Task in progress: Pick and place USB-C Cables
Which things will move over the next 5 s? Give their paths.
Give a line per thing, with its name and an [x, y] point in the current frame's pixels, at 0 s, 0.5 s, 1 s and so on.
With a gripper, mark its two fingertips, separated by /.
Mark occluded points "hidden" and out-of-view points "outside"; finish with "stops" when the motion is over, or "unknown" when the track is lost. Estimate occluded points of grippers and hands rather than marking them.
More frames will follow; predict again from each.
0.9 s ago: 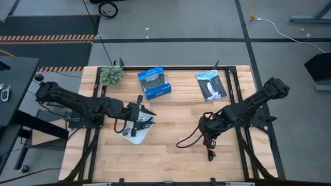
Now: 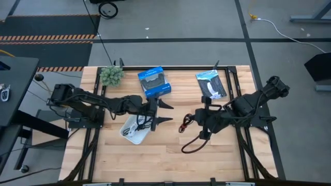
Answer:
black coiled cable with red tie: [186, 123] [173, 116] [170, 112] [170, 102] [159, 108] [147, 114] [134, 130] [136, 132] [138, 133] stops
robot's left gripper: [174, 109]/[173, 119] [174, 110]/[173, 120] [174, 111]/[173, 118] [171, 104]/[172, 107] [158, 108]/[159, 109] [145, 121]/[147, 122] [141, 126]/[142, 127] [141, 124]/[146, 127] [145, 123]/[149, 127] [145, 126]/[146, 129] [145, 122]/[146, 123]
robot's right gripper: [191, 119]/[191, 119] [178, 112]/[178, 112] [175, 110]/[175, 109] [181, 106]/[182, 102] [194, 103]/[195, 97] [198, 103]/[200, 97] [203, 99]/[205, 93] [205, 99]/[207, 94] [205, 102]/[206, 96] stops

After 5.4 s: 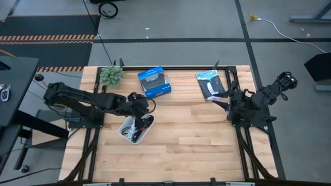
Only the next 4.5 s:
robot's left gripper: [149, 111]/[149, 111] [157, 109]/[157, 110] [157, 96]/[157, 96] [144, 95]/[144, 95] [133, 106]/[133, 106] [126, 115]/[125, 115] stops
robot's right gripper: [212, 101]/[213, 96] [211, 106]/[212, 100] [209, 103]/[209, 100] [209, 94]/[209, 94] stops

